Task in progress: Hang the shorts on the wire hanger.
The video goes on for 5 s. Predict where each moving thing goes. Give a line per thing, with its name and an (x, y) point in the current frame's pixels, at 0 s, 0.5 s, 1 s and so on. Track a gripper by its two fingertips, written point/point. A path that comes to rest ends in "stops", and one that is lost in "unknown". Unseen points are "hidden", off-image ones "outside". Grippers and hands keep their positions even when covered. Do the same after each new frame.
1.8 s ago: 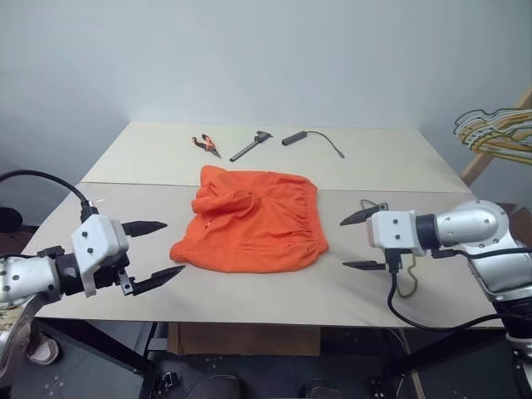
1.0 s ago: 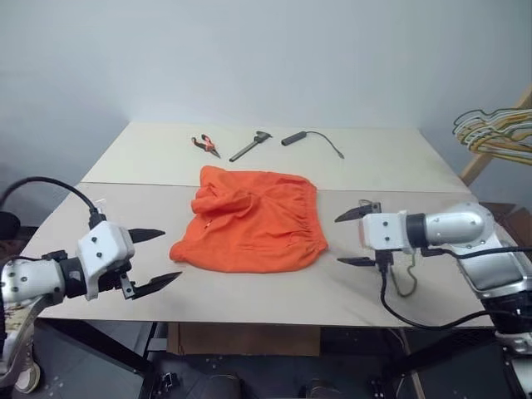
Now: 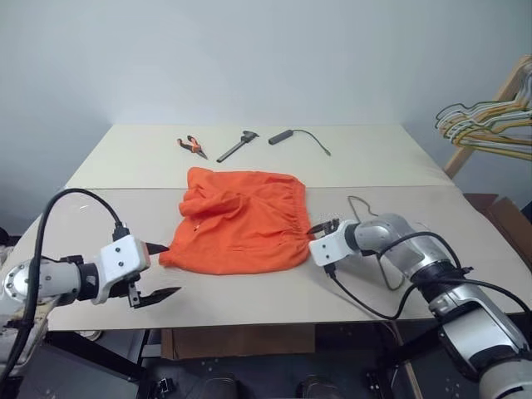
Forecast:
orange shorts: (242, 224) (244, 224) (244, 223) (241, 225) (239, 231) (237, 246) (236, 257) (236, 262) (230, 265) stops
green wire hanger: (383, 239) (385, 239) (385, 239) (382, 238) (379, 238) (378, 238) (377, 238) (376, 238) (371, 237) (368, 236) (370, 226)
left gripper: (170, 249)/(182, 288) (174, 244)/(184, 278) (176, 252)/(183, 265) (173, 262)/(176, 269) (168, 255)/(169, 259) (155, 290)/(156, 295) (159, 296)/(158, 320) (184, 259)/(183, 306) (215, 235)/(220, 278) (219, 242)/(223, 287) (223, 223)/(232, 267)
right gripper: (306, 233)/(316, 256) (305, 244)/(308, 249) (305, 243)/(308, 247) (306, 250)/(309, 253) (309, 247)/(311, 252) (316, 266)/(318, 270) (330, 258)/(332, 276) (345, 227)/(350, 252) (344, 242)/(363, 249) (350, 241)/(360, 246) (357, 232)/(362, 235)

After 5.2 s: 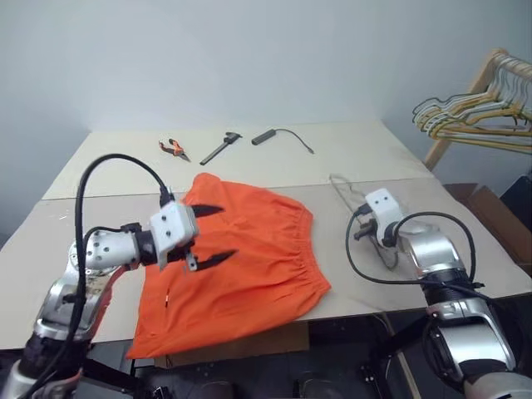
green wire hanger: (372, 219) (308, 127) (273, 137) (264, 139) (239, 128) (211, 123) (204, 121) (207, 124) (218, 100) (283, 169) (347, 239)
left gripper: (224, 209)/(237, 251) (239, 141)/(269, 140) (247, 134)/(256, 133) (248, 127)/(252, 128) (217, 113)/(220, 115) (180, 109)/(184, 112) (170, 108)/(174, 112) (174, 111)/(178, 115) (214, 152)/(221, 169) (219, 194)/(224, 220) (225, 237)/(226, 272)
right gripper: (360, 226)/(365, 229) (303, 165)/(306, 165) (275, 178)/(278, 177) (270, 185)/(278, 177) (262, 206)/(284, 176) (277, 232)/(281, 206) (270, 239)/(266, 215) (257, 224)/(258, 219) (255, 210)/(257, 207) (309, 255)/(309, 251) (362, 300)/(362, 296)

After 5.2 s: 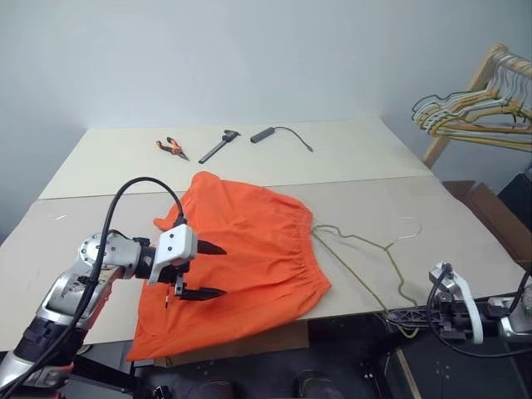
orange shorts: (229, 265) (228, 266) (225, 266) (224, 267) (221, 268) (218, 269) (221, 268) (222, 268) (225, 266) (231, 264) (234, 263)
green wire hanger: (373, 267) (368, 267) (364, 265) (361, 265) (346, 260) (331, 255) (328, 245) (322, 240) (318, 231) (322, 226) (329, 232)
left gripper: (227, 254)/(227, 293) (226, 256)/(226, 295) (225, 258)/(226, 297) (226, 259)/(227, 299) (228, 259)/(230, 298) (231, 259)/(233, 297) (232, 262)/(235, 300) (232, 262)/(236, 301) stops
right gripper: (383, 318)/(383, 313) (378, 319)/(379, 315) (374, 316)/(375, 312) (372, 313)/(373, 309) (359, 306)/(360, 302) (347, 298)/(348, 295) (346, 288)/(348, 285) (340, 284)/(342, 280) (333, 274)/(335, 271) (334, 269)/(335, 266) (337, 274)/(338, 271)

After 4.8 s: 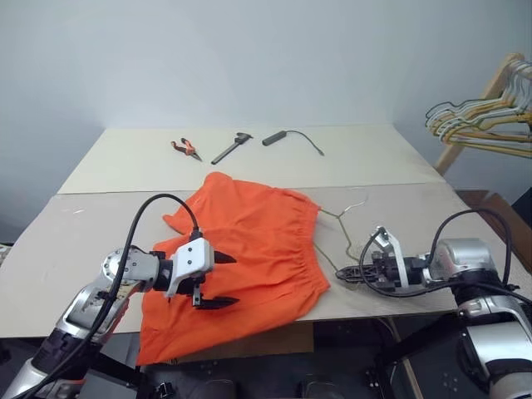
orange shorts: (234, 263) (234, 263) (234, 263) (233, 262) (231, 262) (227, 264) (221, 265) (219, 265) (216, 268) (215, 268) (234, 266)
green wire hanger: (327, 234) (332, 230) (313, 219) (295, 209) (280, 203) (274, 201) (267, 199) (262, 197) (260, 195) (258, 194) (250, 199)
left gripper: (237, 262)/(240, 300) (236, 262)/(239, 300) (236, 221)/(238, 259) (235, 179)/(237, 218) (238, 166)/(236, 200) (236, 177)/(242, 200) (233, 183)/(243, 198) (229, 183)/(238, 196) (228, 182)/(238, 195) (226, 181)/(236, 195) (215, 183)/(226, 199)
right gripper: (335, 275)/(337, 272) (339, 272)/(341, 269) (336, 255)/(337, 252) (332, 238)/(334, 235) (326, 228)/(328, 225) (322, 225)/(324, 221) (314, 222)/(317, 218) (357, 204)/(377, 180) (310, 263)/(327, 251) (296, 259)/(299, 256) (317, 246)/(320, 243)

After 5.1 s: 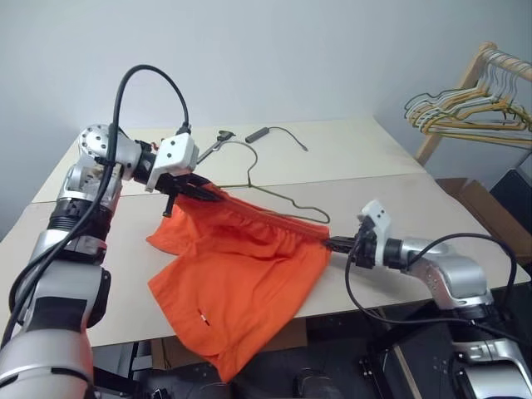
orange shorts: (238, 266) (250, 265) (262, 258) (260, 255) (261, 254) (262, 255) (262, 254) (287, 246) (312, 238) (368, 235) (428, 224)
green wire hanger: (249, 199) (245, 204) (253, 205) (259, 203) (260, 203) (261, 203) (261, 201) (307, 190) (352, 180) hidden hidden
left gripper: (213, 184)/(224, 199) (212, 186)/(219, 202) (220, 188)/(228, 200) (226, 185)/(234, 198) (227, 185)/(235, 199) (228, 185)/(236, 199) (229, 181)/(237, 199) (229, 165)/(238, 192) (229, 149)/(239, 186) (231, 136)/(242, 171) (228, 124)/(241, 156)
right gripper: (321, 244)/(324, 240) (330, 233)/(333, 229) (334, 208)/(337, 203) (309, 205)/(312, 199) (303, 209)/(308, 202) (300, 213)/(307, 204) (297, 216)/(306, 206) (333, 214)/(339, 207) (369, 213)/(372, 207) outside outside

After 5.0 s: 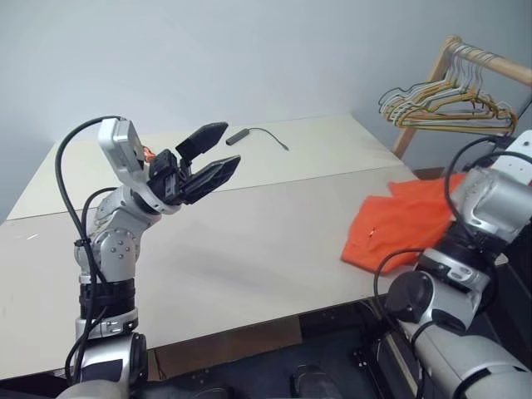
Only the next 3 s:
orange shorts: (428, 224) (464, 219) (468, 223) (468, 222) (467, 222) (471, 225) (491, 243)
left gripper: (228, 124)/(241, 156) (230, 125)/(244, 158) (231, 126)/(244, 161) (231, 128)/(244, 163) (232, 130)/(244, 166) (215, 150)/(231, 182) (188, 204)/(210, 233)
right gripper: outside outside outside outside outside (405, 94)/(448, 79) (311, 201)/(330, 172)

